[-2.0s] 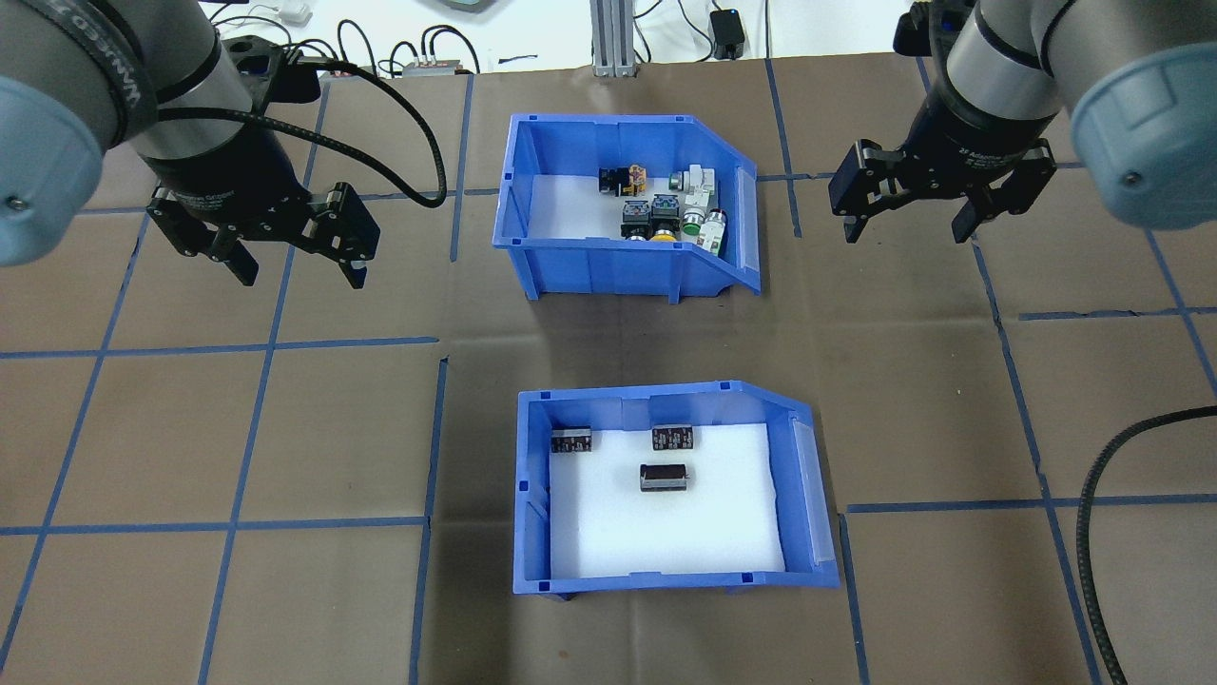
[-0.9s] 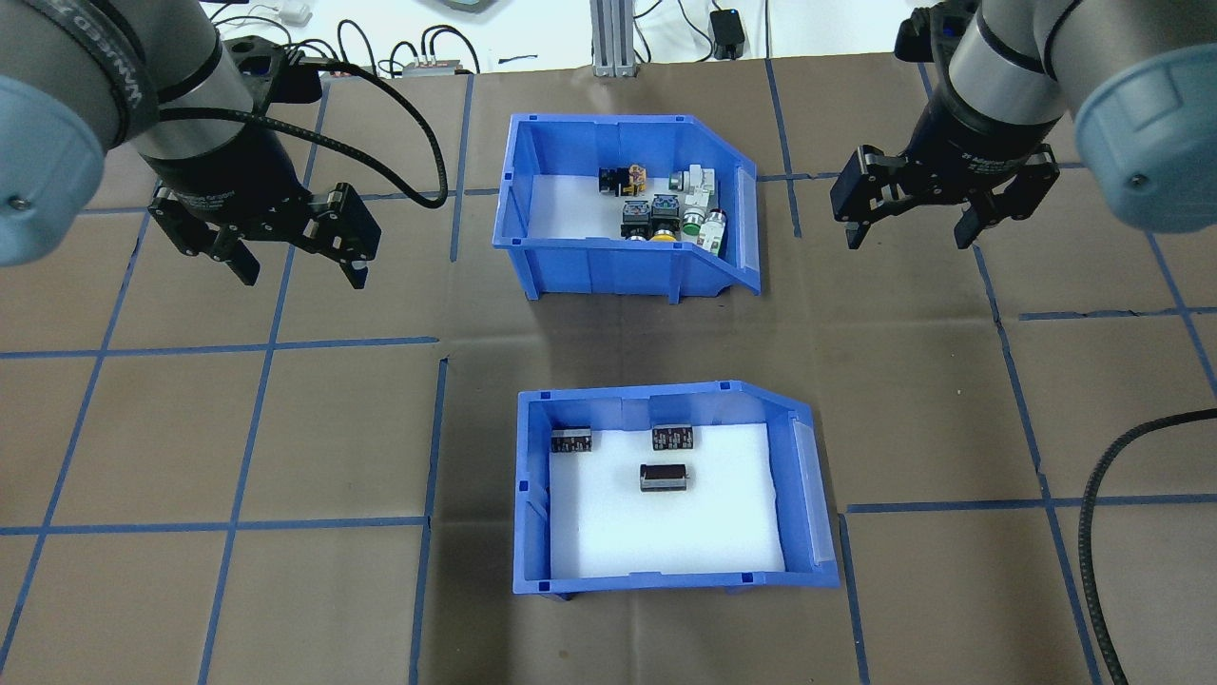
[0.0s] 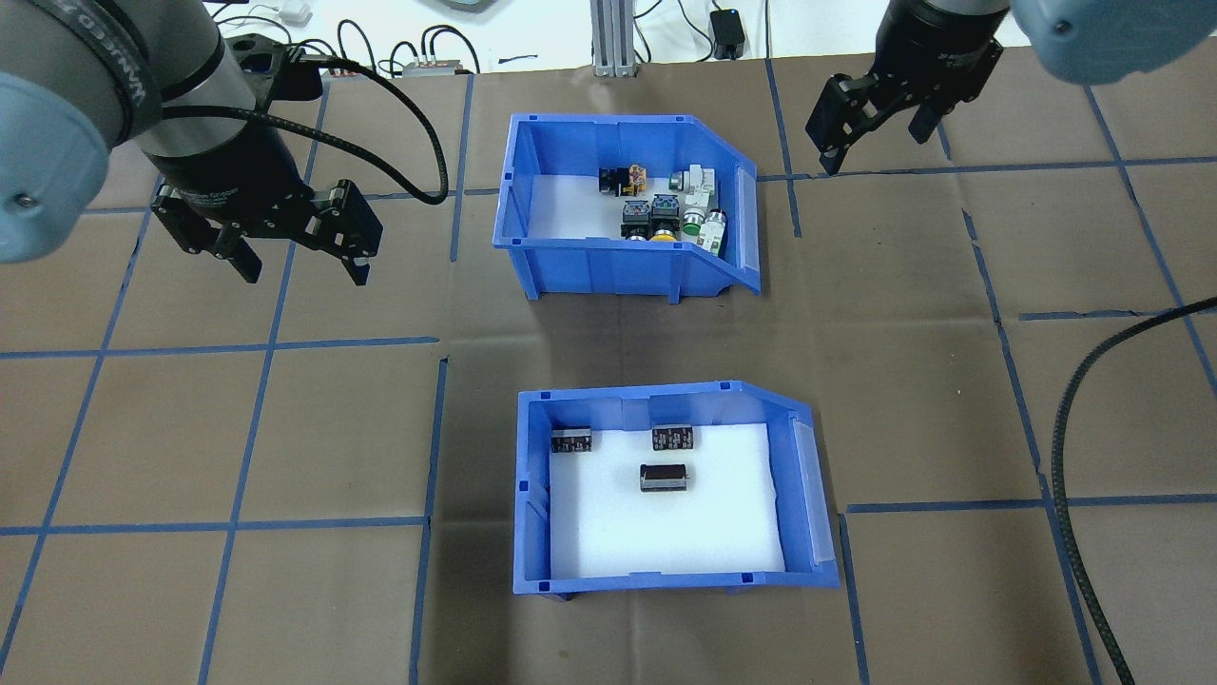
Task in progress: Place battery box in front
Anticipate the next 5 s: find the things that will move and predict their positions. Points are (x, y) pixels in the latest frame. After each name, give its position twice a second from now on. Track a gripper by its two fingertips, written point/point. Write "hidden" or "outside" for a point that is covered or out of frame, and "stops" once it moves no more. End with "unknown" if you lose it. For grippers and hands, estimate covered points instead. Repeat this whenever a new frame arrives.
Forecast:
blue bin with push buttons: (627, 205) (627, 205) (627, 205) (627, 205) (627, 205) (627, 205) (625, 200) (635, 180) (693, 149) (817, 126) (926, 156)
robot's left gripper: (259, 274)/(359, 277) (259, 284)/(362, 274) (278, 382)/(374, 329) (323, 490)/(390, 403) (438, 582)/(476, 480) (550, 624)/(567, 521) (607, 651)/(618, 550) (634, 658)/(639, 558) (633, 644)/(635, 549) (639, 623)/(639, 558) (648, 584)/(648, 581)
robot's right gripper: (827, 165)/(910, 136) (741, 139)/(802, 89) (683, 162)/(715, 99) (623, 207)/(640, 143) (580, 259)/(585, 197) (599, 266)/(601, 219) (601, 244)/(601, 233) (603, 229)/(603, 228) (680, 180)/(680, 179) (849, 158)/(849, 157) (961, 209)/(961, 209)

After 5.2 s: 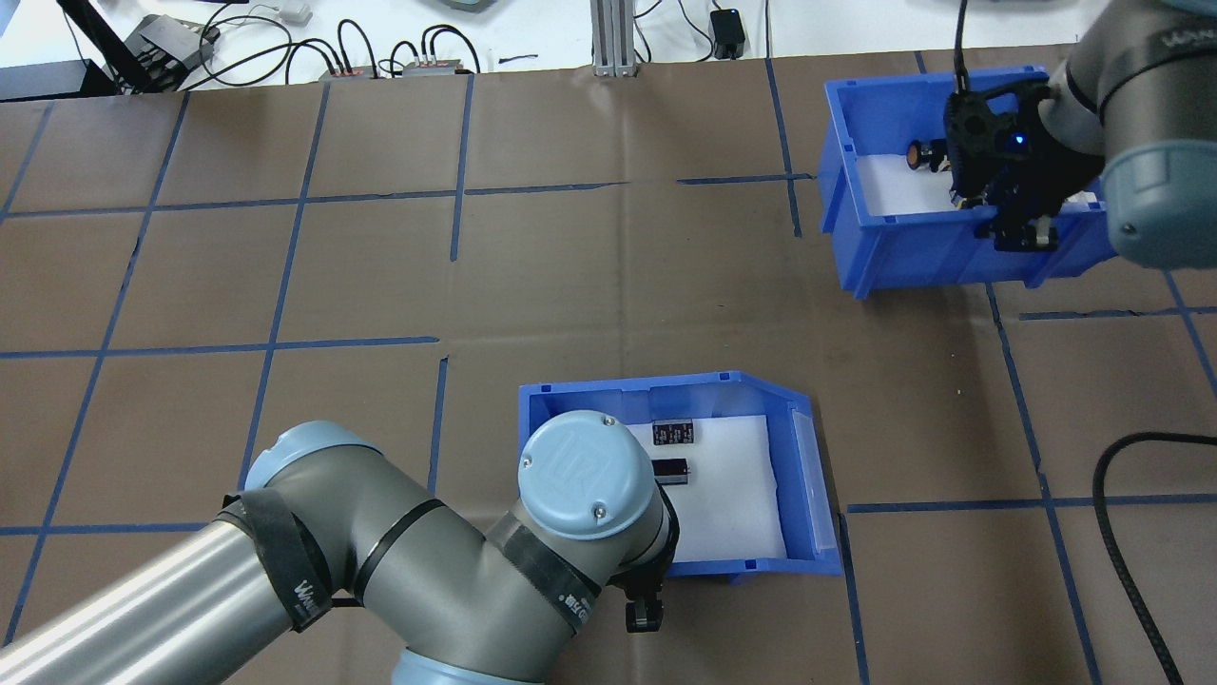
blue bin with push buttons: (970, 183) (1002, 233) (1021, 262) (1022, 269) (1018, 278) (1012, 293) (1009, 302) (1006, 304) (1006, 304) (990, 338) (949, 376)
blue bin with black batteries: (677, 478) (662, 462) (585, 399) (521, 323) (530, 245) (588, 189) (639, 172) (664, 174) (662, 184) stops
robot's left gripper: (655, 573)/(655, 573) (638, 553)/(638, 553) (550, 489)/(550, 489) (474, 402)/(474, 402) (494, 291)/(494, 291) (569, 241)/(569, 241) (611, 228)/(611, 228) (642, 237)/(642, 225) (640, 252)/(639, 190) (622, 222)/(620, 156) (511, 203)/(547, 140)
robot's right gripper: (990, 245)/(990, 244) (1027, 311)/(1027, 310) (1044, 328)/(1044, 327) (1044, 334)/(1044, 333) (1039, 346)/(1039, 344) (1033, 364)/(1033, 363) (1031, 369)/(1030, 367) (1030, 371)/(1029, 369) (1030, 372)/(1029, 370) (1014, 402)/(1013, 400) (960, 460)/(959, 458)

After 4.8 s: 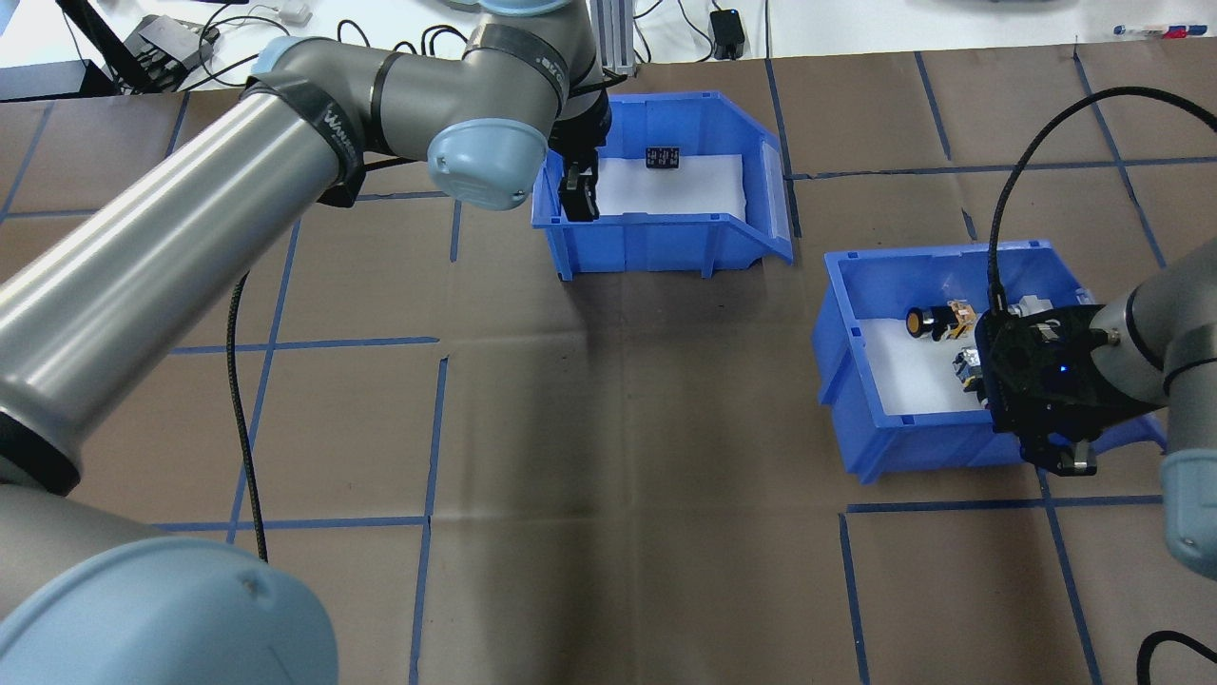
blue bin with push buttons: (979, 360) (901, 400) (842, 421) (777, 438) (725, 444) (700, 446) (693, 449) stops
robot's left gripper: (558, 209)/(576, 143) (437, 197)/(504, 151) (342, 260)/(433, 241) (267, 300)/(366, 293) (262, 303)/(363, 300) (262, 296)/(361, 303) (263, 295)/(362, 304) (260, 297)/(360, 301) stops
robot's right gripper: (985, 445)/(984, 443) (911, 477)/(911, 475) (849, 502)/(849, 500) (773, 518)/(773, 516) (703, 532)/(703, 530) (678, 536)/(678, 526) (676, 580)/(678, 489) (672, 555)/(676, 462) (719, 447)/(744, 355) (810, 312)/(884, 251) (828, 246)/(925, 223)

